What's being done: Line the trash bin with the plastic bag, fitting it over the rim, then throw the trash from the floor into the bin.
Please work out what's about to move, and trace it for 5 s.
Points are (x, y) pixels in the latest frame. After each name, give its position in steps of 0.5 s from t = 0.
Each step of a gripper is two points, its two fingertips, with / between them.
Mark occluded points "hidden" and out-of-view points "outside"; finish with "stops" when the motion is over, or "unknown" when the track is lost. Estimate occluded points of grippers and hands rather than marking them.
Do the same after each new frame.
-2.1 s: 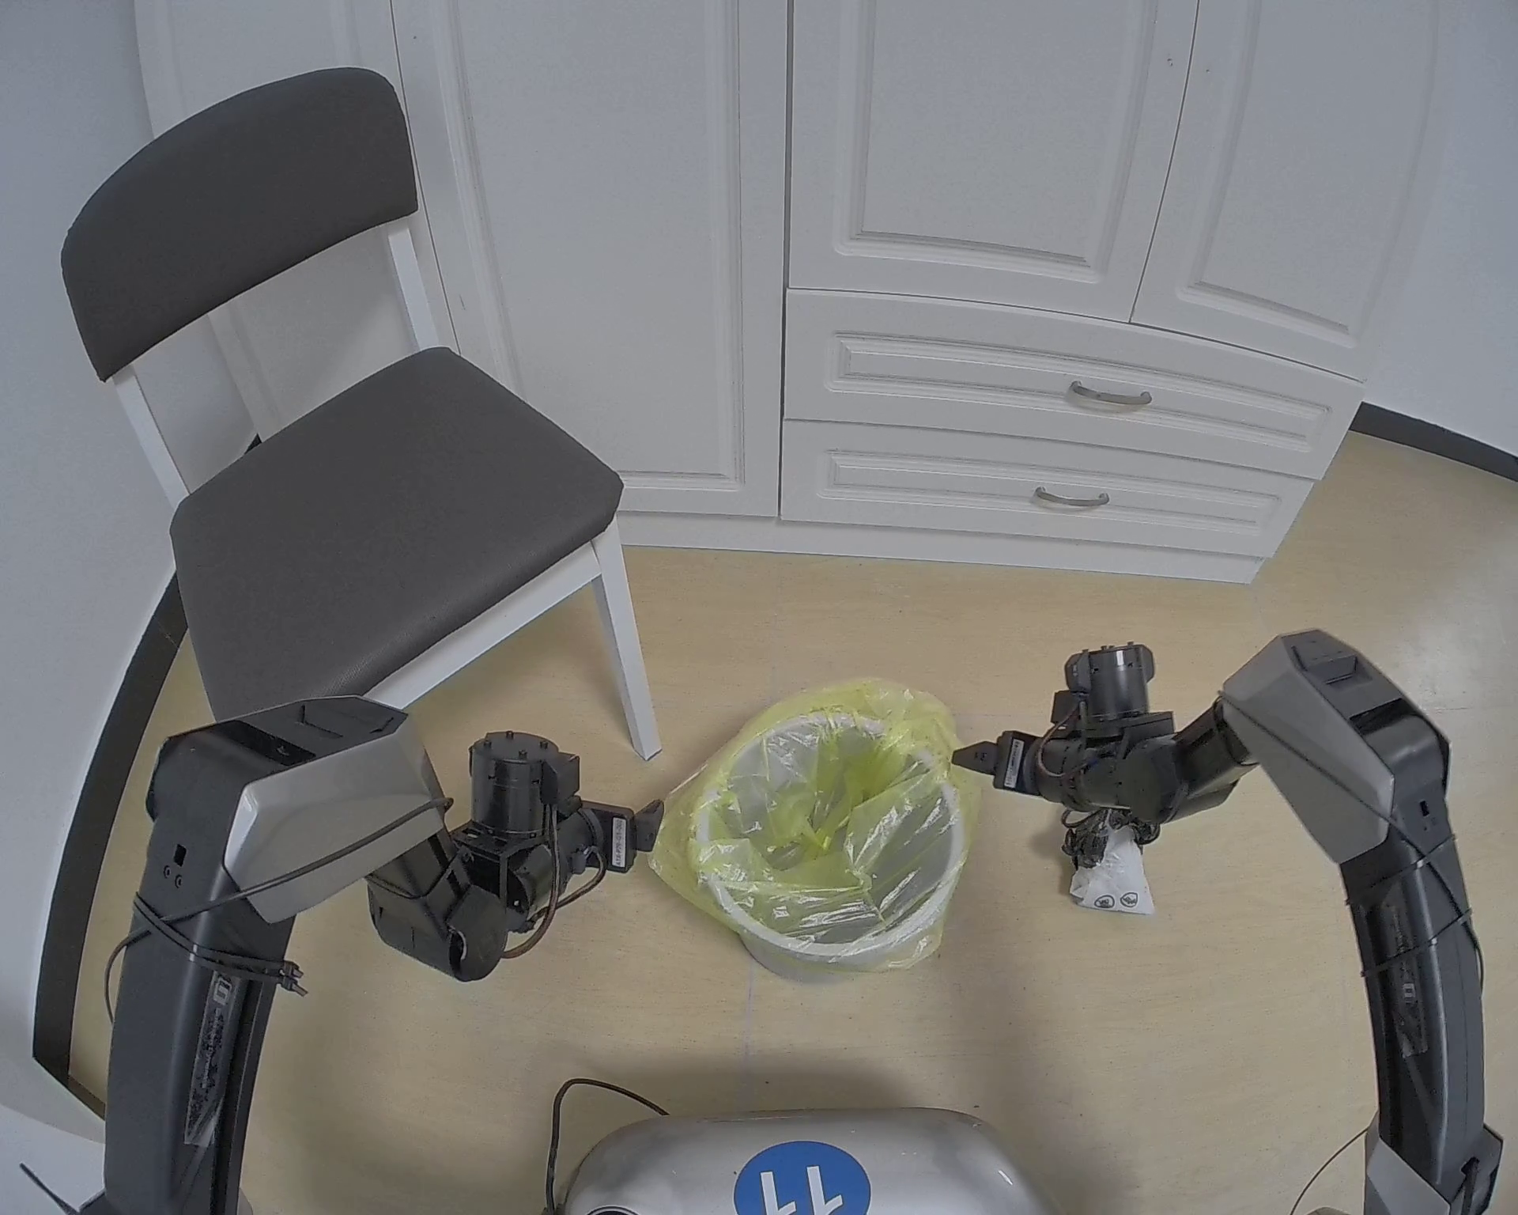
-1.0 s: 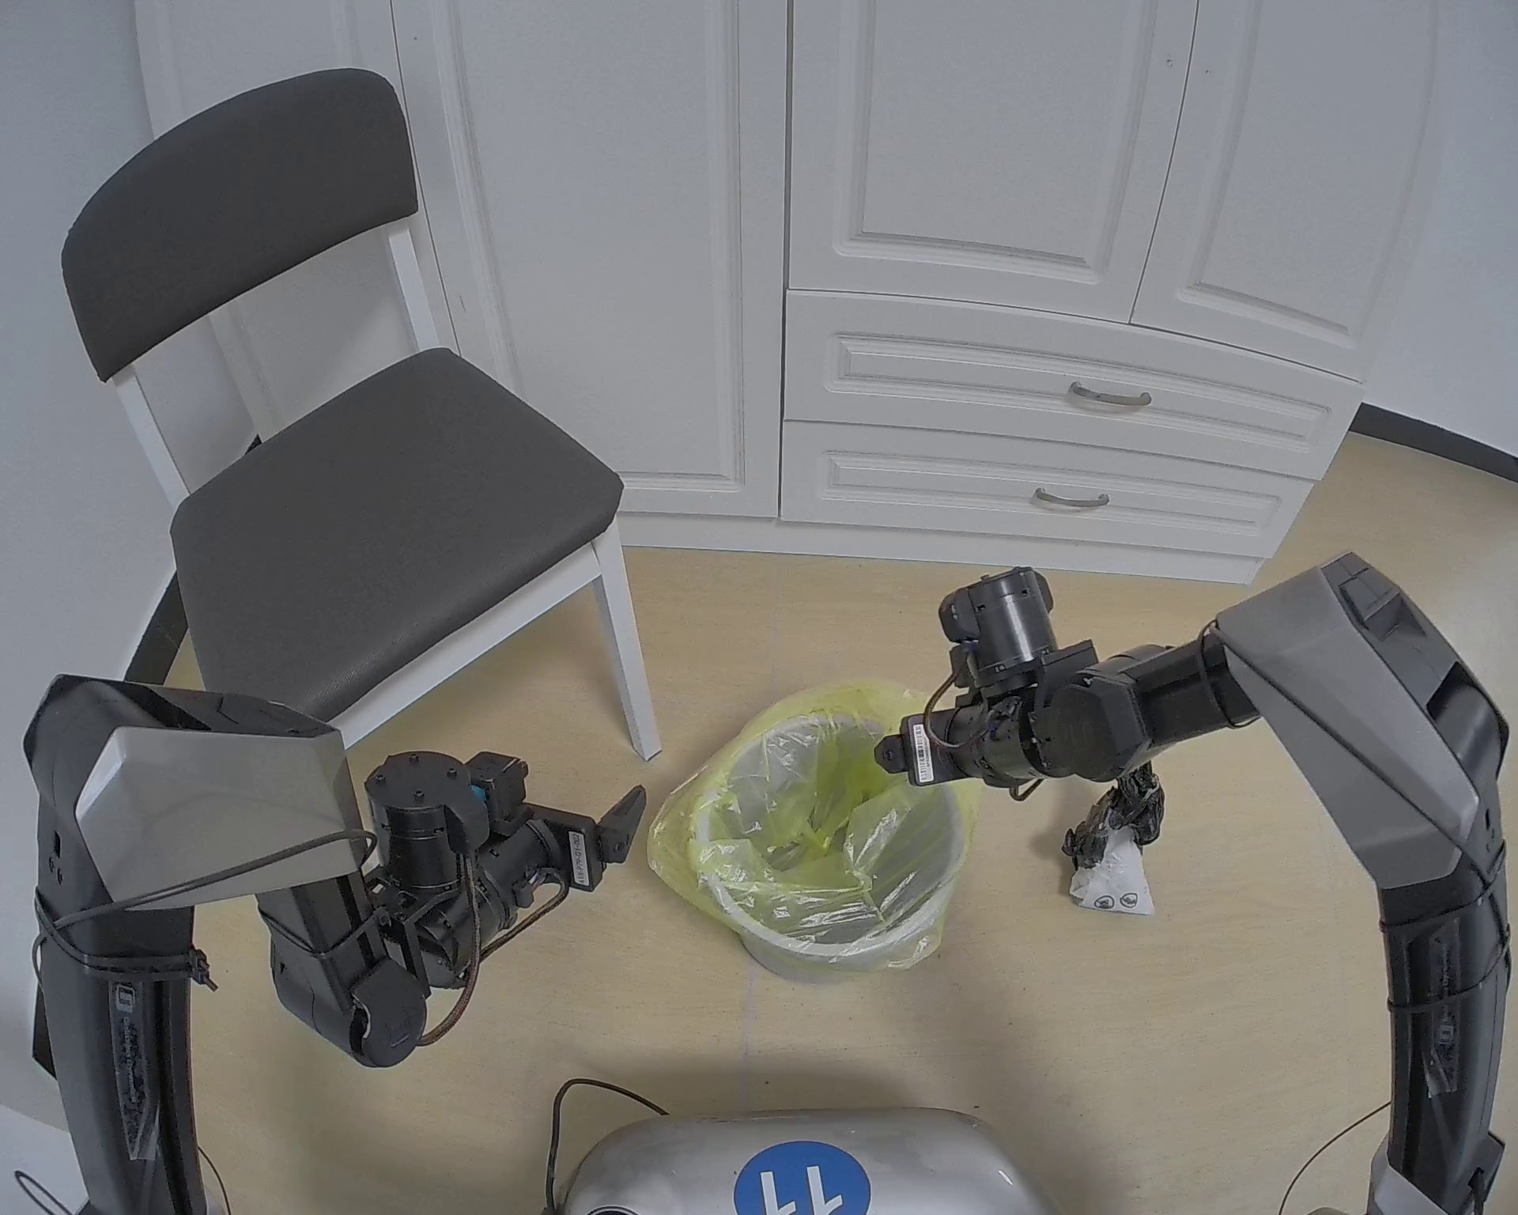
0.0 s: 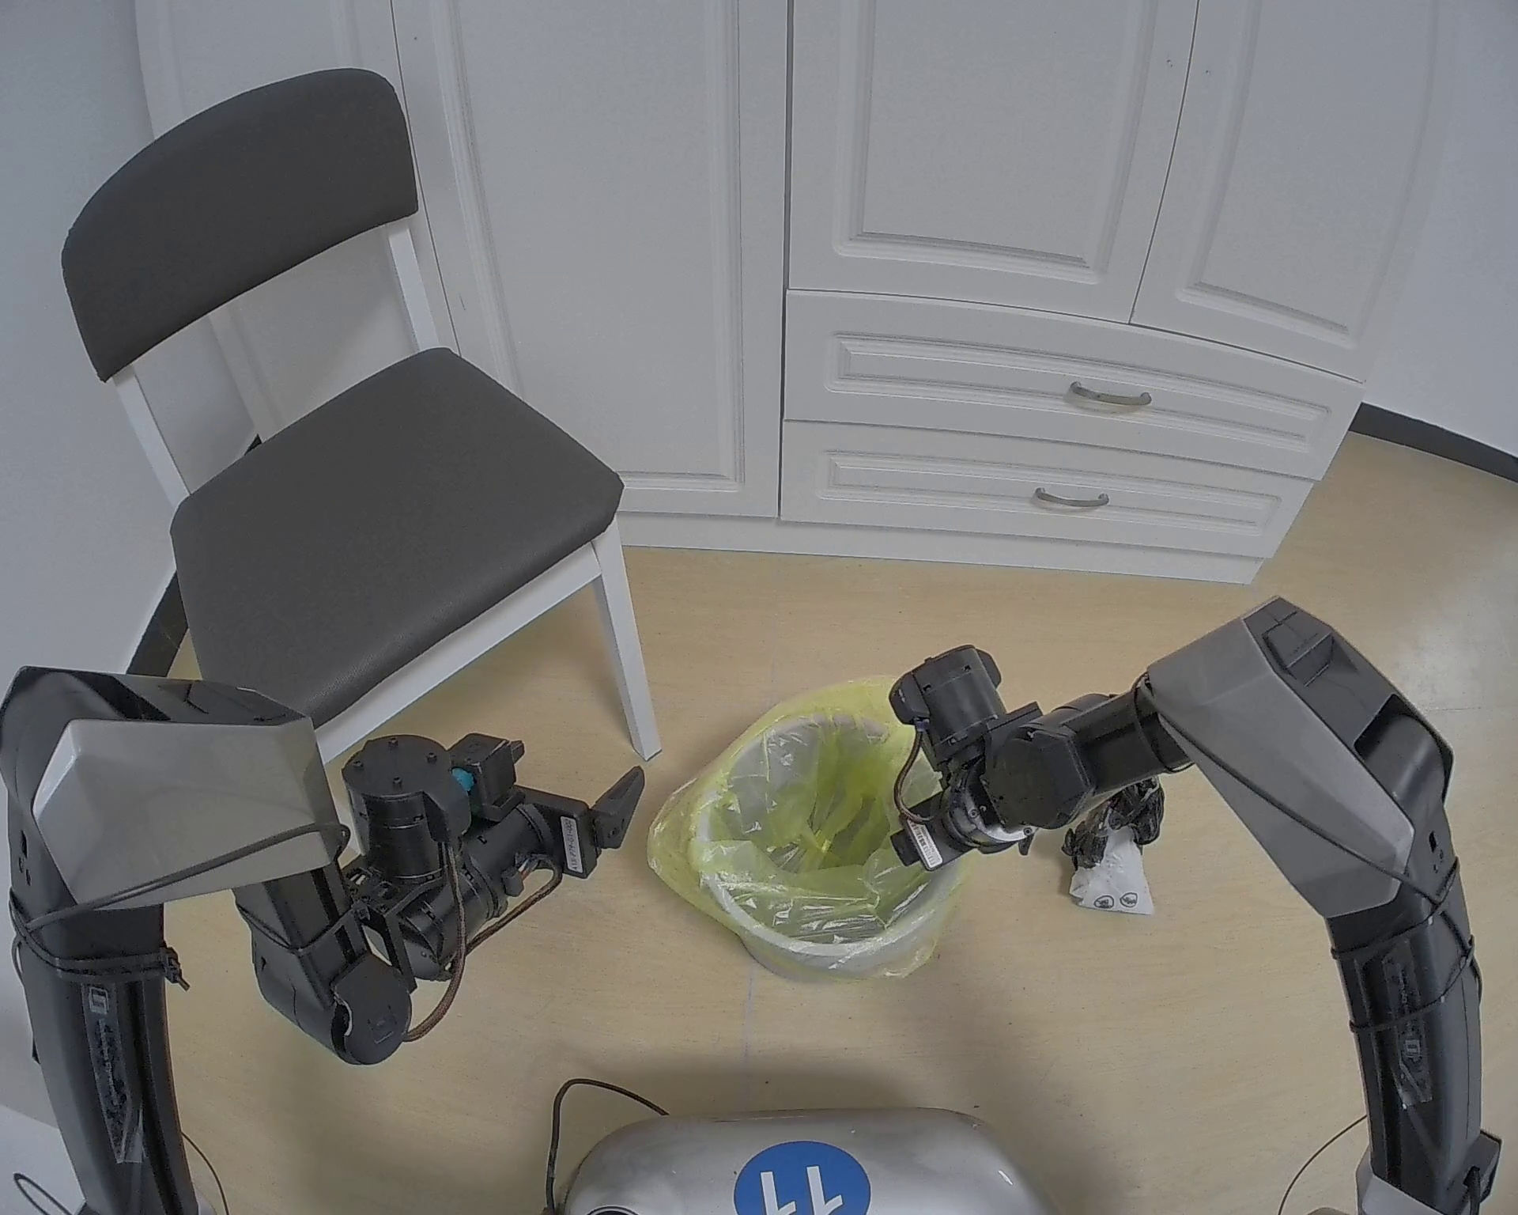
yellow plastic bag: (818, 828) (818, 833) (816, 842) (810, 843) (791, 809) stops
white trash bin: (828, 842) (830, 845) (827, 846) (820, 842) (795, 817) stops
robot's right gripper: (911, 843)/(1004, 791) (944, 864)/(1040, 806) (952, 900)/(1046, 841) (937, 913)/(1030, 858) (904, 862)/(1000, 821) (924, 856)/(1024, 814) (911, 755)/(1017, 730) (912, 688)/(1010, 689) (929, 725)/(1020, 728) (950, 742)/(1037, 749) (868, 693)/(974, 687)

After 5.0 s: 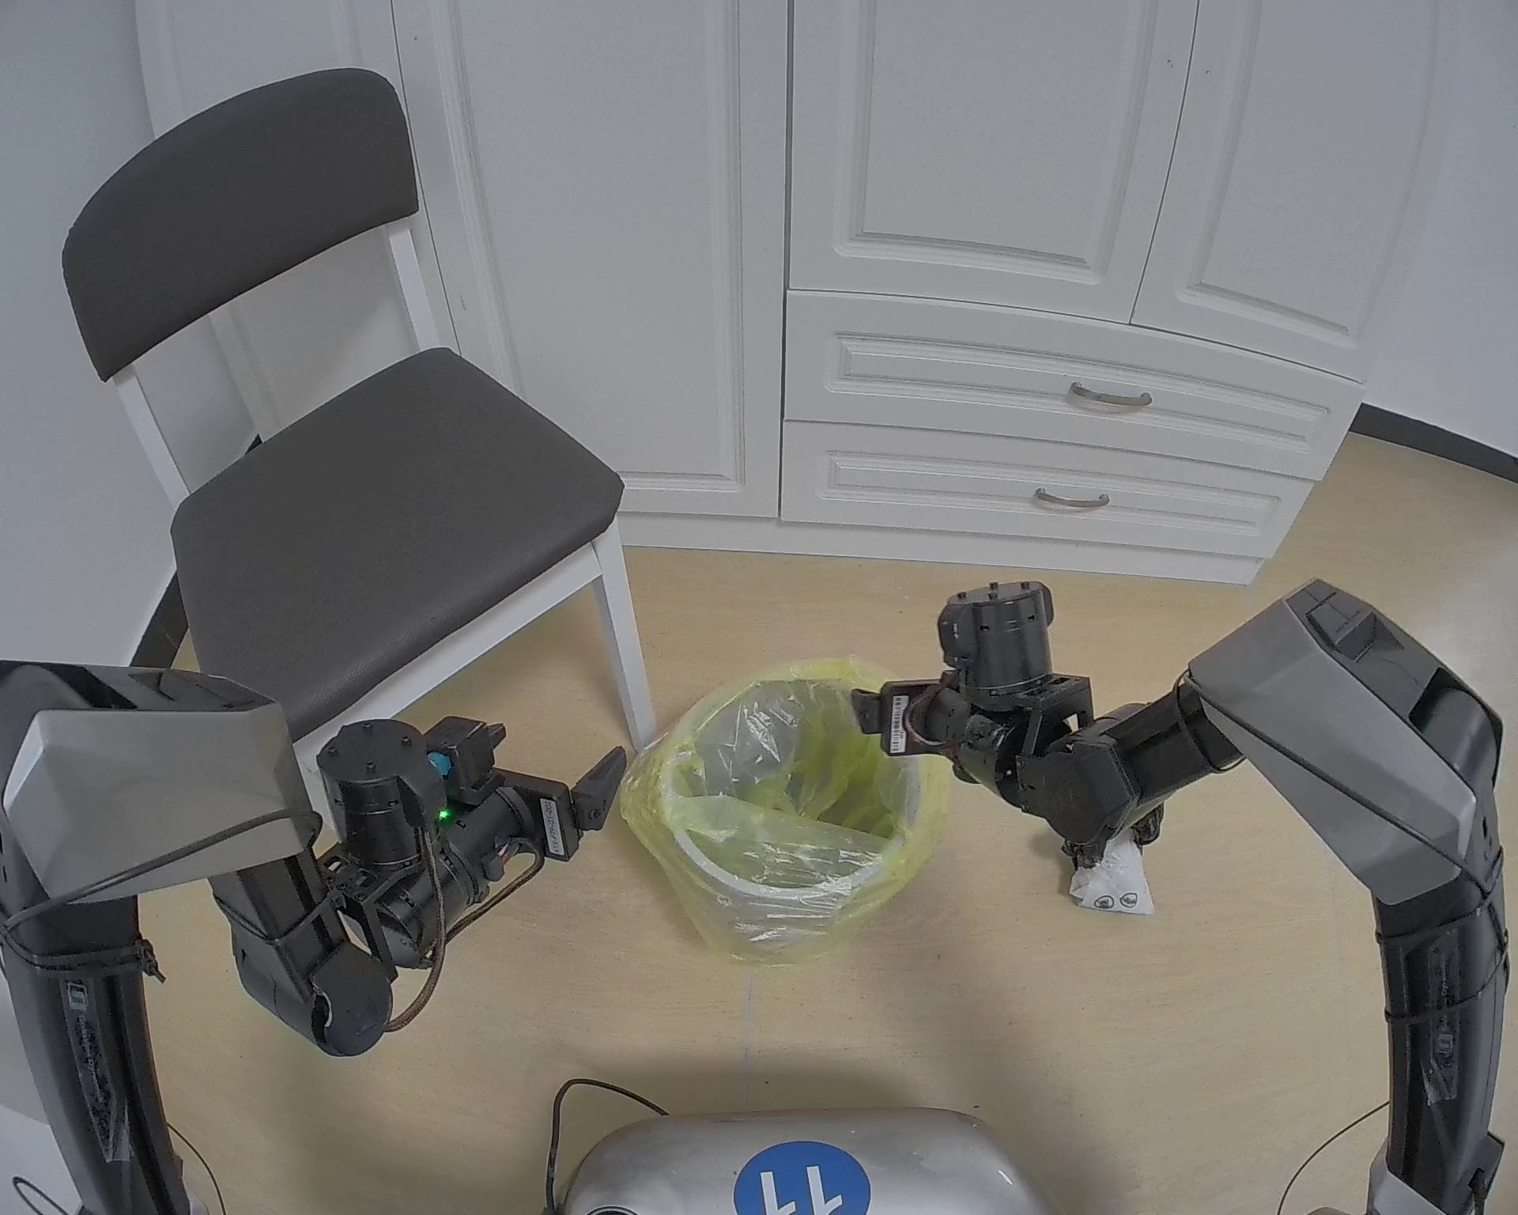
robot's left gripper: (502, 731)/(617, 752) (489, 701)/(608, 721) (473, 677)/(591, 695) (458, 663)/(575, 679) (455, 662)/(570, 679) (452, 658)/(568, 674) (452, 654)/(567, 671) (449, 653)/(564, 670) (448, 655)/(563, 672) (443, 649)/(558, 664) (438, 640)/(554, 654)
robot's right gripper: (868, 693)/(974, 687) (777, 770)/(898, 734) (733, 786)/(849, 752) (770, 781)/(875, 754) (801, 810)/(900, 783) (767, 857)/(871, 817) (743, 861)/(850, 817) (740, 768)/(843, 746) (749, 799)/(847, 778) (723, 835)/(824, 806) (732, 849)/(838, 813)

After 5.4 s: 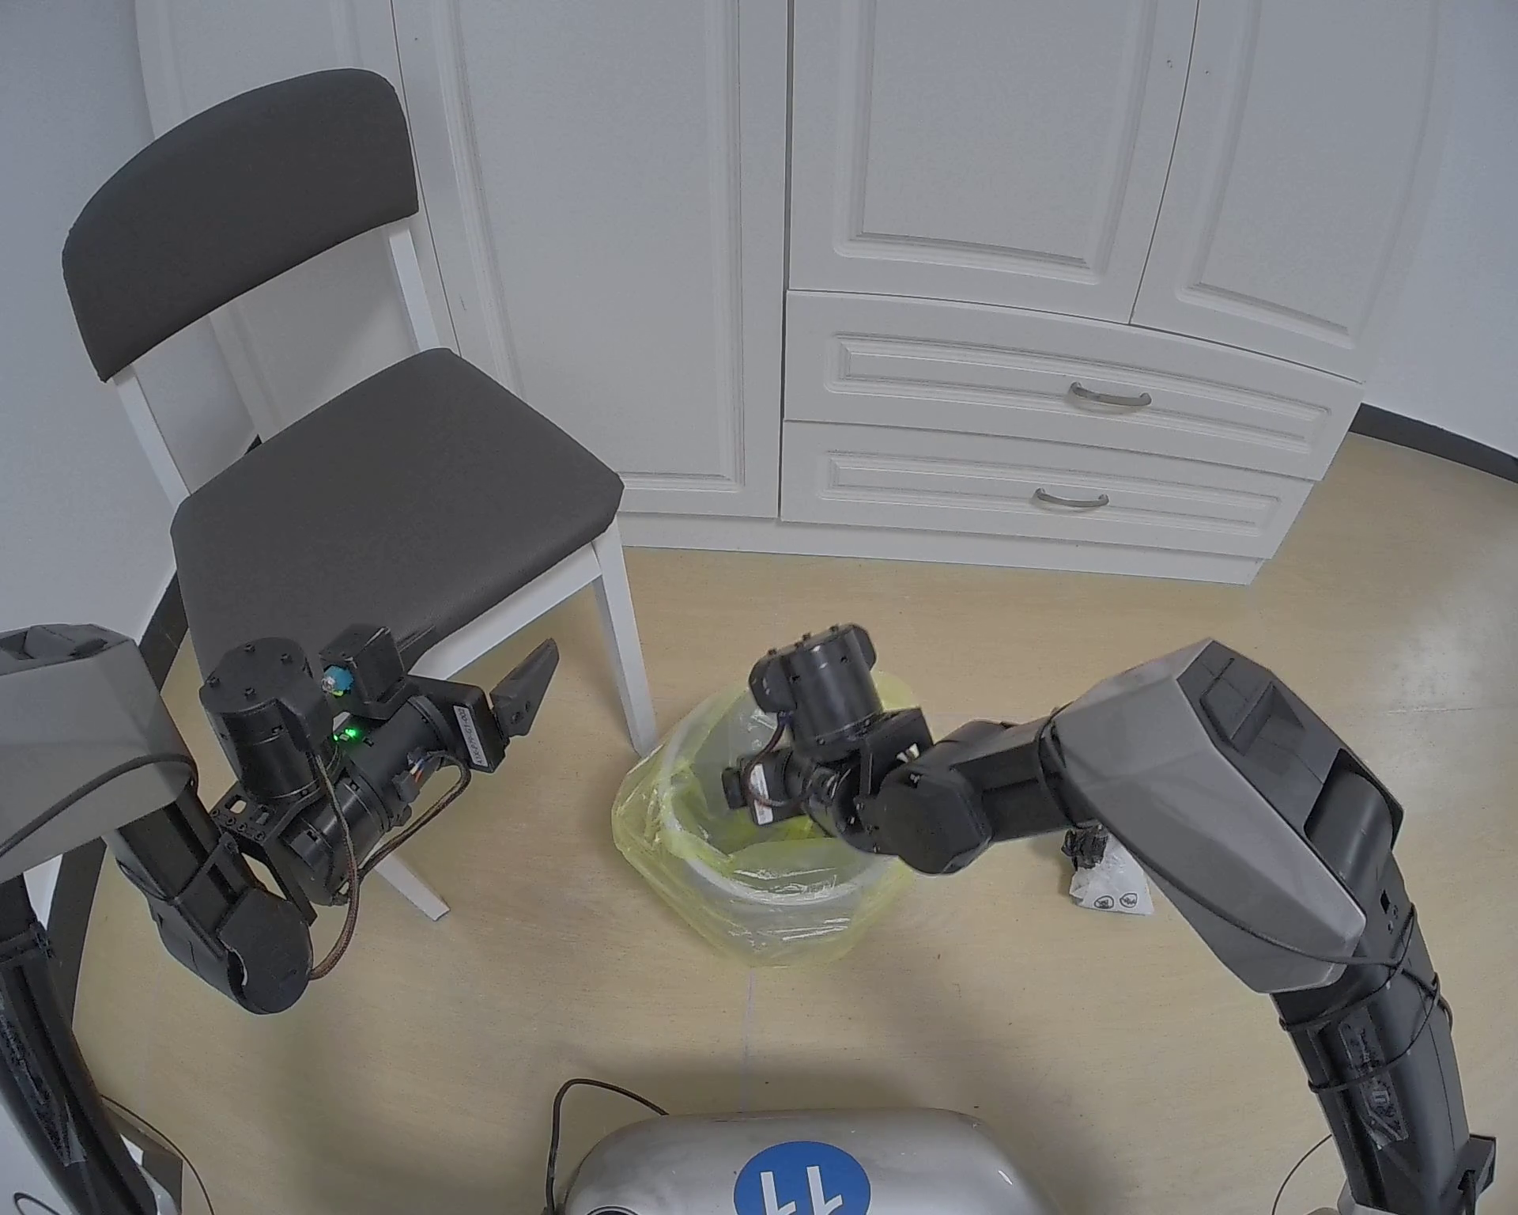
robot's left gripper: (433, 632)/(548, 646) (430, 632)/(544, 645) (429, 631)/(544, 643) (431, 633)/(546, 646) (432, 634)/(546, 647) (429, 633)/(543, 645) (428, 633)/(542, 646) (429, 636)/(543, 650) (458, 670)/(572, 696) (477, 706)/(590, 752) (363, 680)/(476, 727)
robot's right gripper: (742, 766)/(853, 738) (838, 669)/(938, 664) (889, 690)/(982, 688) (917, 702)/(1008, 701) (914, 677)/(1009, 678) (930, 693)/(1020, 696) (911, 747)/(1000, 747) (917, 768)/(1007, 766) (951, 747)/(1050, 748) (1019, 711)/(1139, 705) (1193, 753)/(1306, 730)

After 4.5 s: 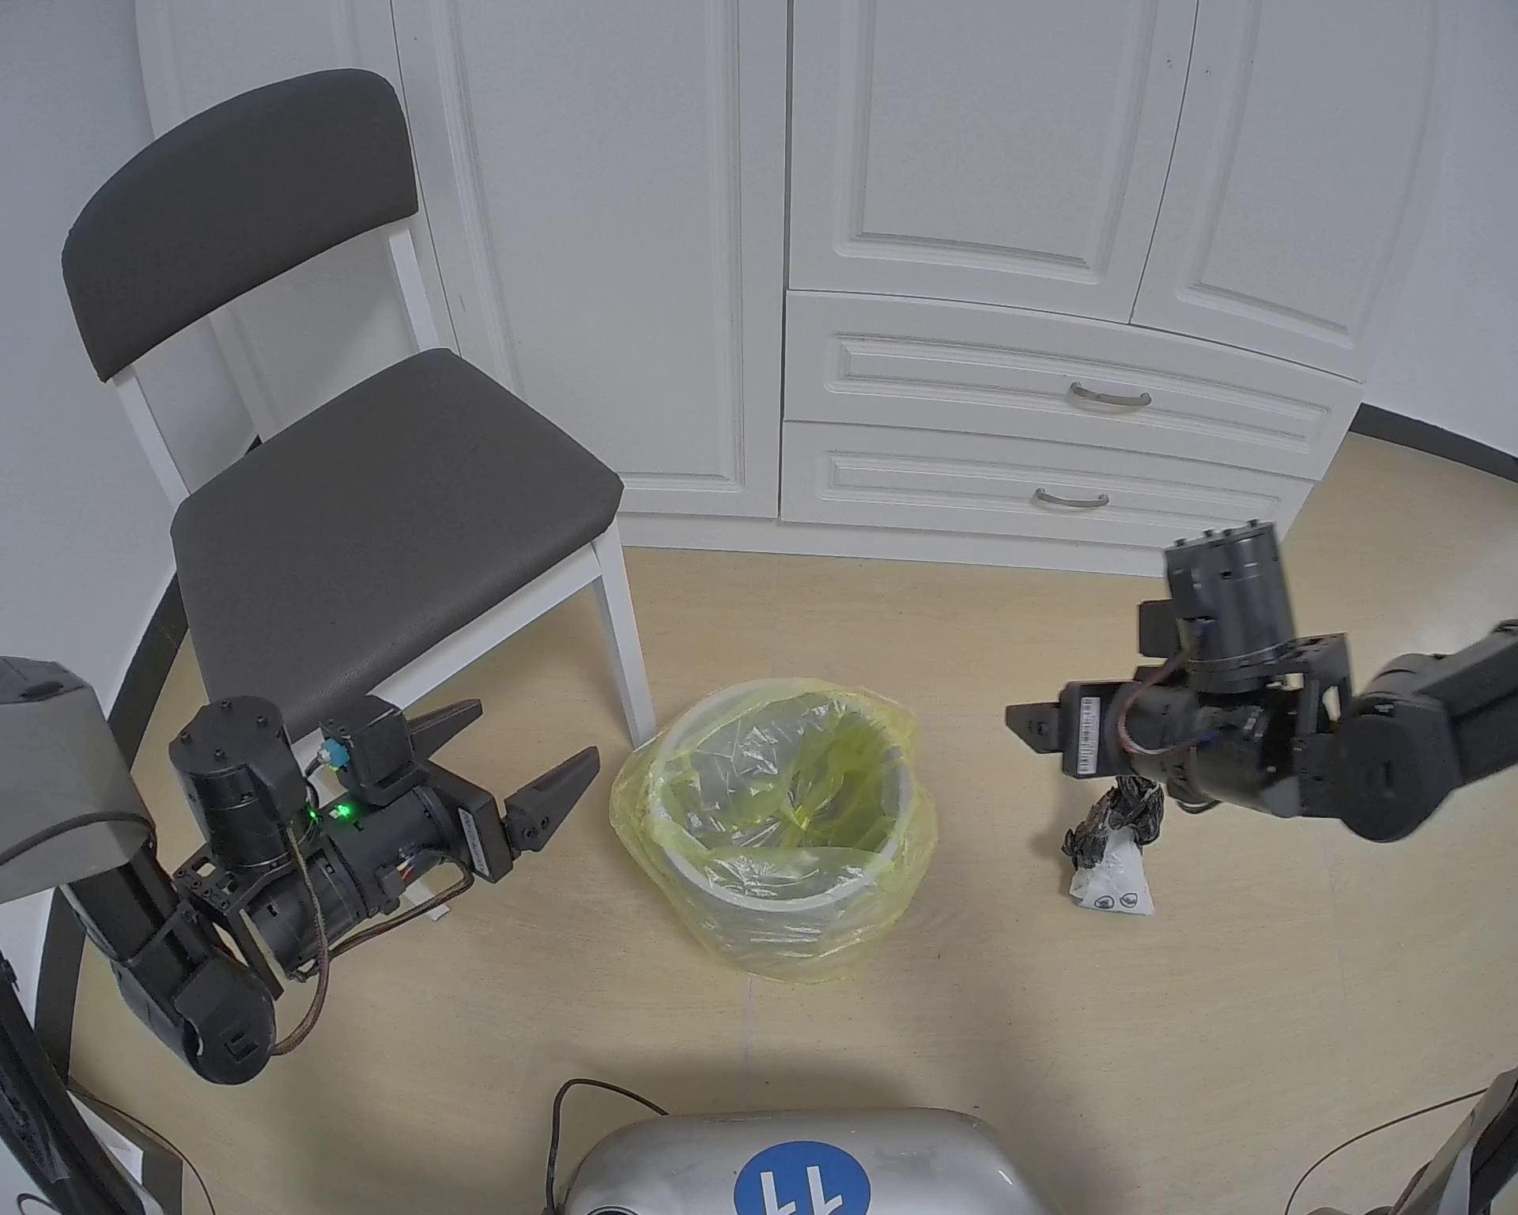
crumpled black wrapper with white label: (1115, 838) (1115, 838) (1115, 838) (1115, 838) (1115, 838) (1115, 838) (1115, 838) (1115, 838) (1115, 836) (1134, 813) (1106, 733)
robot's left gripper: (477, 706)/(590, 752) (363, 680)/(476, 727) (237, 716)/(355, 749) (139, 741)/(254, 777) (199, 743)/(317, 799) (260, 751)/(387, 809) (265, 734)/(393, 788) (267, 731)/(395, 785) (275, 721)/(404, 773) (266, 714)/(395, 767) (228, 698)/(358, 773)
robot's right gripper: (1019, 711)/(1139, 705) (1193, 753)/(1306, 730) (1331, 718)/(1434, 693) (1393, 563)/(1492, 567) (1293, 684)/(1395, 678) (1228, 768)/(1317, 767) (1157, 799)/(1237, 806) (1112, 766)/(1184, 779) (1092, 821)/(1149, 831) (1128, 807)/(1132, 808) (1121, 744)/(1126, 744)

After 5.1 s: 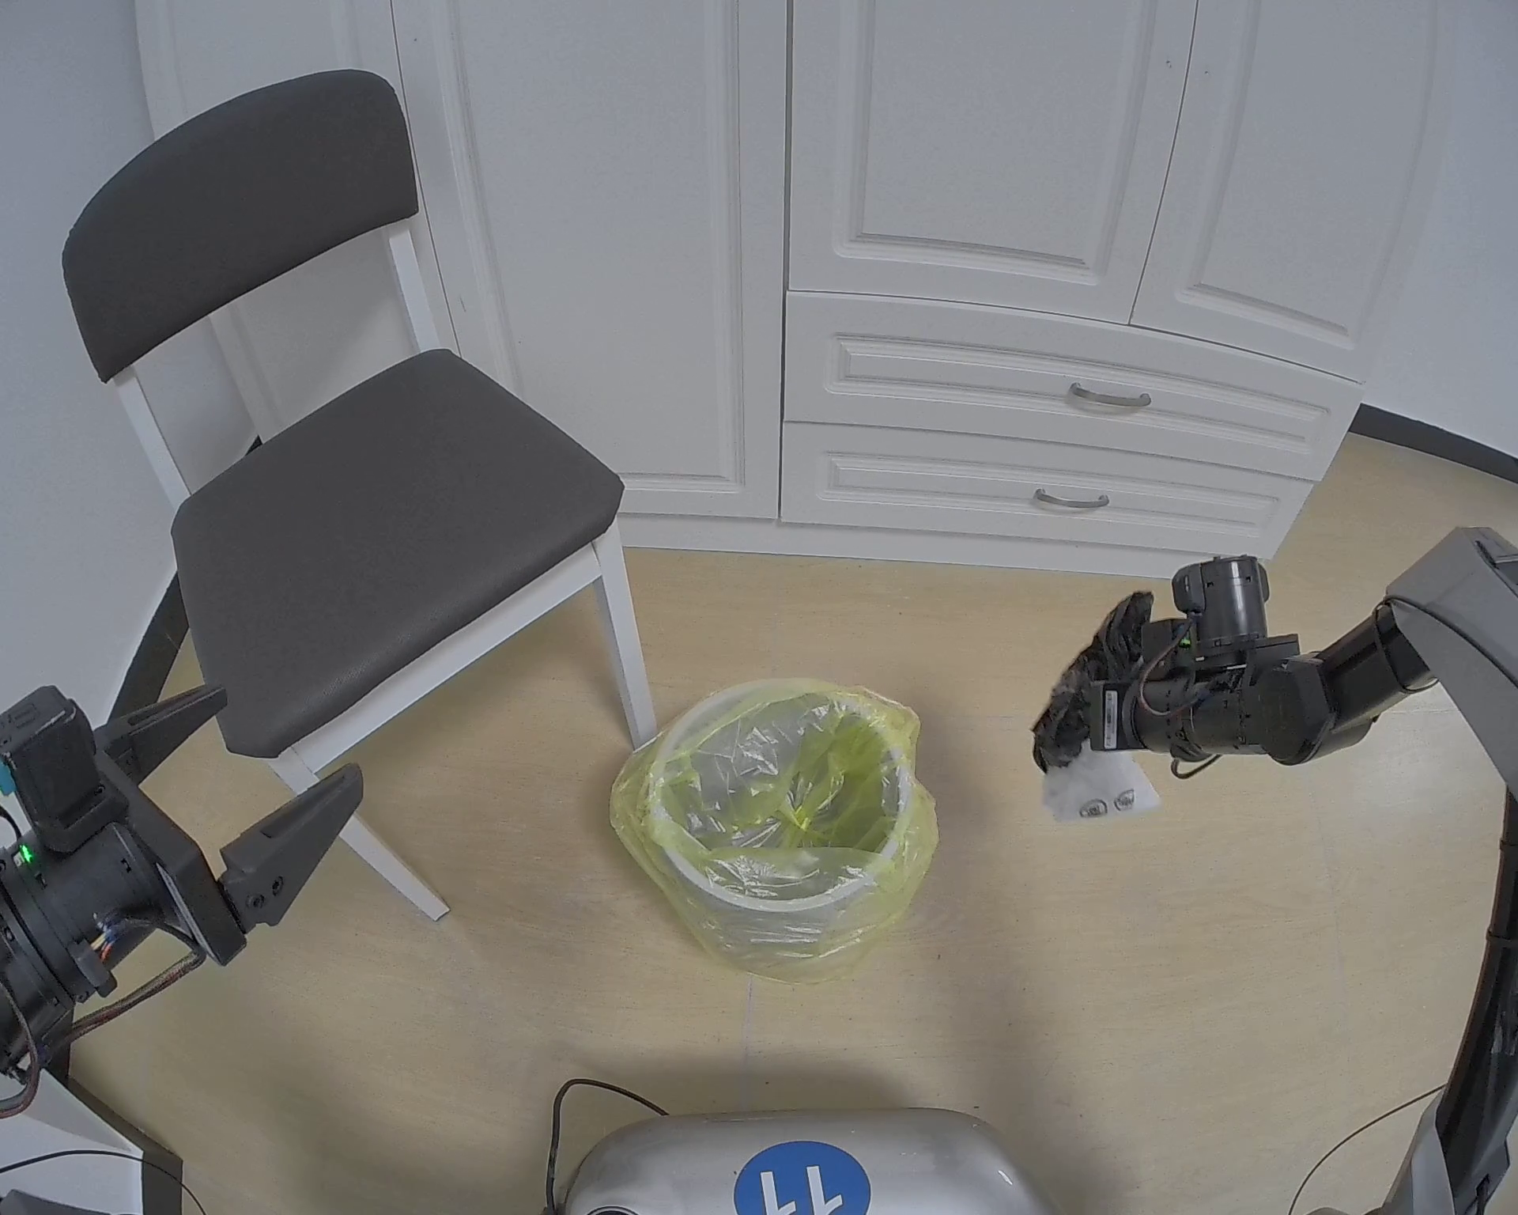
crumpled black wrapper with white label: (1098, 714) (958, 553) (830, 705) (835, 686) (840, 667) (845, 649) (844, 644) (824, 689) (821, 718) (823, 748) (825, 778)
robot's left gripper: (221, 694)/(350, 771) (203, 688)/(332, 770) (206, 693)/(335, 775) (211, 697)/(340, 780) (212, 697)/(341, 781) (211, 696)/(340, 780) (212, 695)/(341, 780) (217, 701)/(346, 787) (229, 708)/(359, 793) (237, 716)/(368, 801) (238, 717)/(369, 803)
robot's right gripper: (1094, 716)/(1100, 715) (945, 559)/(951, 559) (814, 709)/(820, 710) (787, 750)/(792, 751) (794, 776)/(799, 776) (813, 728)/(819, 727) (828, 637)/(834, 636) (803, 705)/(809, 703) (811, 740)/(817, 739) (810, 796)/(816, 795) (791, 806)/(833, 797)

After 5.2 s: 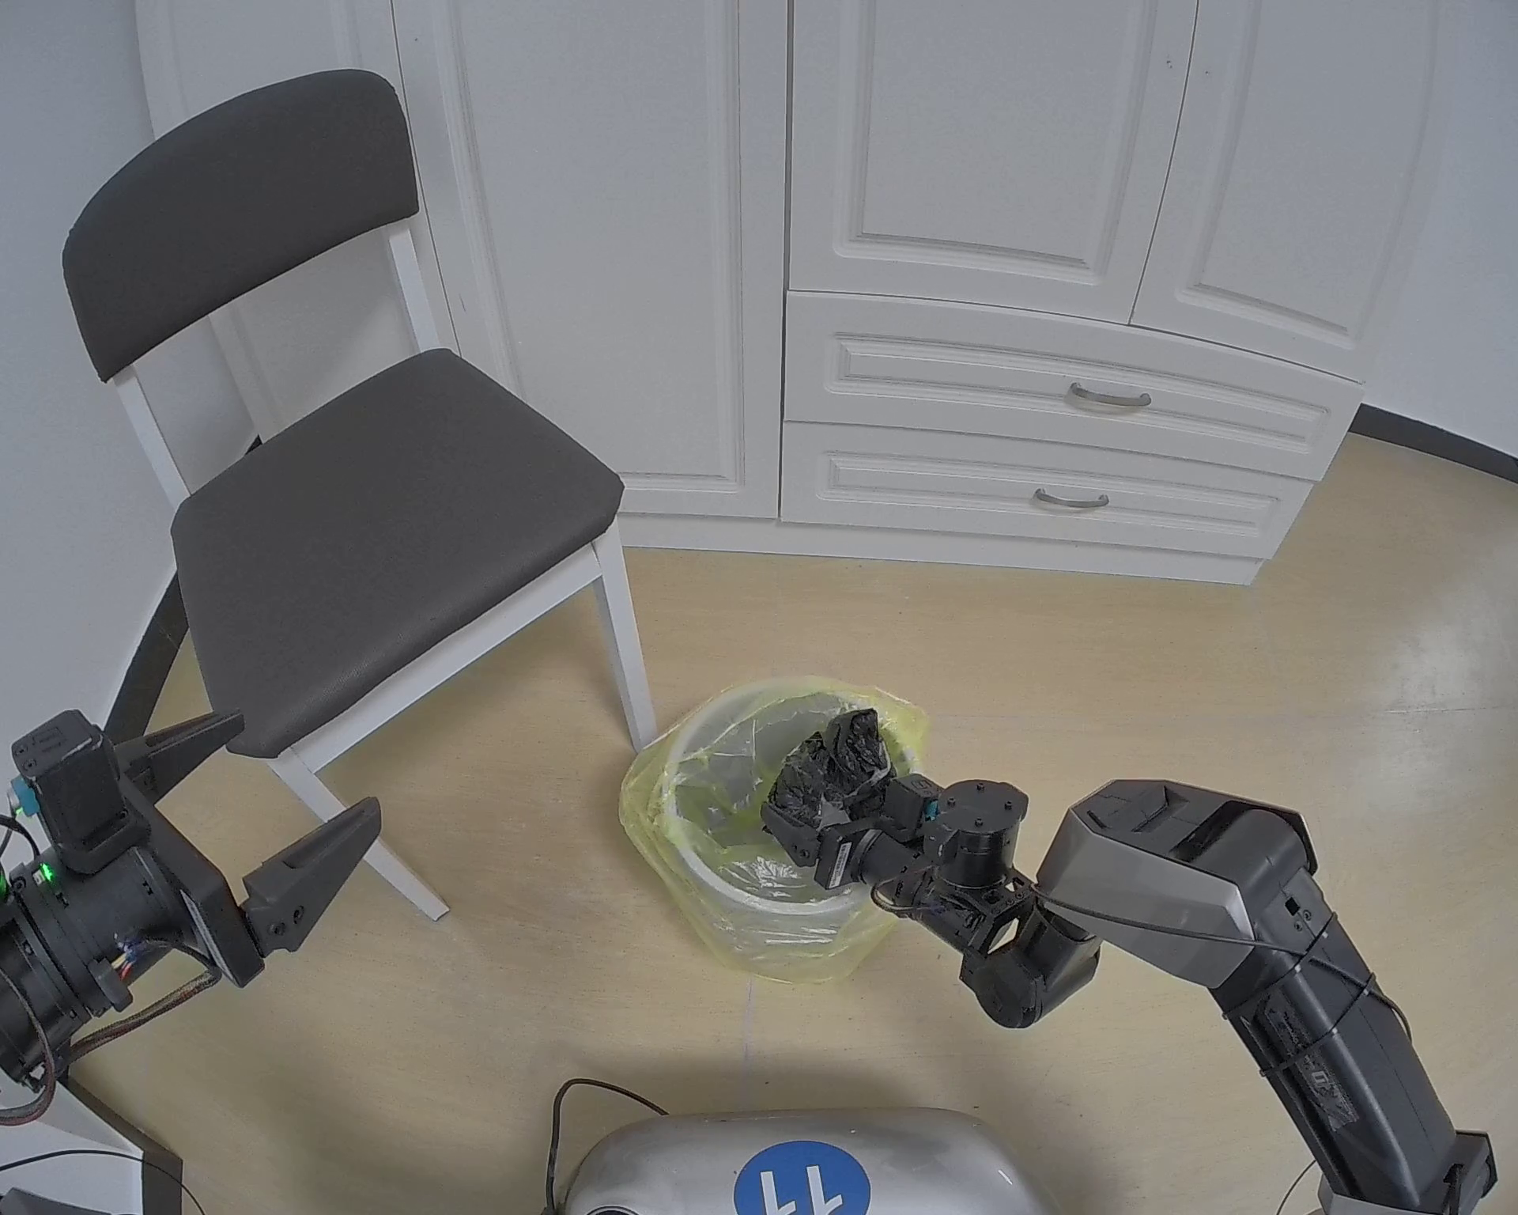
crumpled black wrapper with white label: (825, 790) (776, 823) (757, 842) stops
robot's left gripper: (238, 719)/(369, 804) (239, 720)/(370, 805) (249, 730)/(380, 816) (292, 786)/(425, 883) (330, 817)/(462, 903) (342, 812)/(474, 893) (354, 818)/(486, 896) (425, 839)/(552, 896) (526, 773)/(632, 803) (528, 799)/(620, 820) (532, 787)/(620, 806)
robot's right gripper: (769, 807)/(851, 788) (742, 794)/(829, 768) (818, 722)/(912, 682) (977, 712)/(1077, 678) (947, 695)/(1041, 680) (917, 760)/(1000, 763) (916, 777)/(996, 793) (947, 735)/(1030, 748) (971, 698)/(1057, 704) (996, 663)/(1082, 670) (1003, 669)/(1089, 672)

